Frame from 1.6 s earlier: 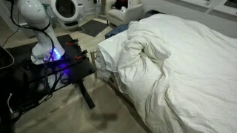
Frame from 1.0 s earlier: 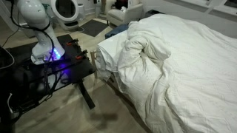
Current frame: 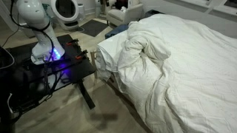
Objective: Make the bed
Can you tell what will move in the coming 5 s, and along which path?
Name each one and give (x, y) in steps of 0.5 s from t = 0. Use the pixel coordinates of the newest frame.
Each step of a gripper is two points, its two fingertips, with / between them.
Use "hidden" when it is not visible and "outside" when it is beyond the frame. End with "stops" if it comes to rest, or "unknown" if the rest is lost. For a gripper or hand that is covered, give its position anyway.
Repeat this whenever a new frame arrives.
gripper: (108, 6)/(103, 4) (122, 15)/(117, 13) (131, 21)/(126, 18) (136, 29)/(132, 25) (136, 35)/(133, 31) (137, 41)/(134, 37) (139, 46)/(136, 42) (139, 48)/(136, 44) (139, 47)/(138, 46) (134, 44)/(134, 44) (127, 37)/(126, 37)

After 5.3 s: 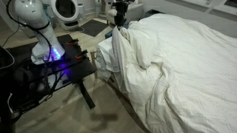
white duvet: (178, 71) (175, 70) (173, 68) (171, 69) (172, 70) (174, 71) stops
gripper: (118, 32)/(117, 32) (108, 24)/(108, 24) (102, 17)/(102, 17) (101, 15)/(100, 15) (104, 10)/(98, 9) (116, 6)/(108, 6) (131, 15)/(123, 15) (139, 28)/(131, 26) (137, 40)/(132, 36) (134, 52)/(129, 46) (132, 55)/(125, 50)

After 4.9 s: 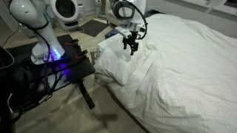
gripper: (132, 55)/(125, 50) (132, 57)/(124, 51) (134, 54)/(126, 49) (133, 56)/(124, 51) (134, 60)/(126, 55) (133, 61)/(128, 57) (134, 57)/(133, 56) (135, 50)/(135, 50) (132, 38)/(132, 38) (121, 25)/(121, 25) (110, 16)/(110, 16)

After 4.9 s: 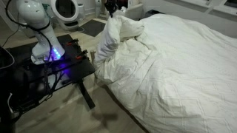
white duvet: (171, 69) (169, 67) (167, 66) (166, 65) (167, 66) (167, 66) (168, 67) (170, 69) stops
gripper: (111, 17)/(111, 17) (100, 12)/(100, 12) (92, 11)/(91, 11) (85, 13)/(85, 13) (83, 15)/(83, 15) (84, 17)/(84, 16) (84, 16)/(82, 16) (87, 14)/(80, 12) (95, 11)/(87, 11) (103, 13)/(96, 13) (108, 15)/(102, 15)

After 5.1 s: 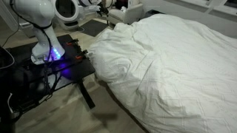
gripper: (108, 16)/(102, 16) (109, 22)/(105, 22) (112, 24)/(109, 24) (113, 28)/(110, 27) (115, 32)/(111, 31) (116, 34)/(113, 33) (115, 36)/(113, 35) (115, 35)/(114, 35) (114, 33)/(114, 33) (109, 27)/(109, 27) (101, 24)/(100, 24)

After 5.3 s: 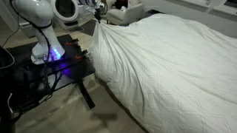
gripper: (99, 23)/(99, 23) (98, 21)/(97, 20) (94, 14)/(91, 12) (103, 15)/(99, 12) (107, 19)/(103, 17) (109, 22)/(104, 20) (112, 25)/(105, 24) (117, 27)/(109, 27) (119, 32)/(110, 31) (118, 36)/(109, 35) (116, 38)/(108, 38)

